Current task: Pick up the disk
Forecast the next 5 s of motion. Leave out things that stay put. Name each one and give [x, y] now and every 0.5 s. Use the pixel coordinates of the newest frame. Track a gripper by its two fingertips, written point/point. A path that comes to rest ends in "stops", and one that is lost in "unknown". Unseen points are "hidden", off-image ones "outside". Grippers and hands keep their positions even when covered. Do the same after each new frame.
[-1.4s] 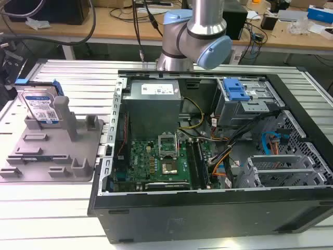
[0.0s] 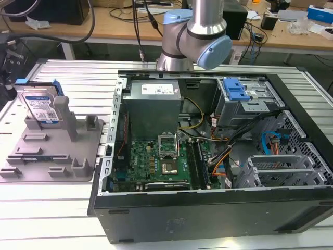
gripper: [13, 98]/[0, 99] [13, 97]/[0, 100] [14, 97]/[0, 101] [14, 96]/[0, 102] [16, 96]/[0, 103] [17, 95]/[0, 104] [19, 95]/[0, 105] [19, 95]/[1, 106] [18, 95]/[1, 108] stops

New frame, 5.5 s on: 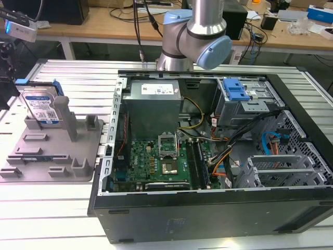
gripper: [16, 96]/[4, 109] [19, 89]/[8, 102] [23, 82]/[12, 94] [26, 76]/[16, 87] [26, 74]/[17, 85] [25, 74]/[17, 85] [25, 75]/[17, 86] [25, 76]/[17, 87] [25, 77]/[18, 88] [25, 78]/[18, 89] [26, 80]/[19, 91]

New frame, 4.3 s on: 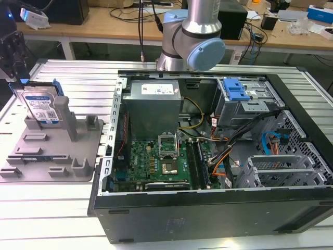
gripper: [25, 78]/[18, 89] [26, 79]/[18, 90] [27, 81]/[19, 92] [27, 82]/[20, 93] [28, 84]/[21, 95] [29, 85]/[21, 96] stops

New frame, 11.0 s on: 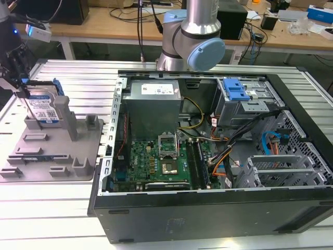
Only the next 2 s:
hard disk in blue caddy: [42, 104] [38, 93] [34, 82] [30, 71] [26, 60]
gripper: [27, 91]/[23, 98] [20, 77]/[17, 84] [14, 64]/[11, 70] [7, 50]/[6, 57] [1, 36]/[0, 43]

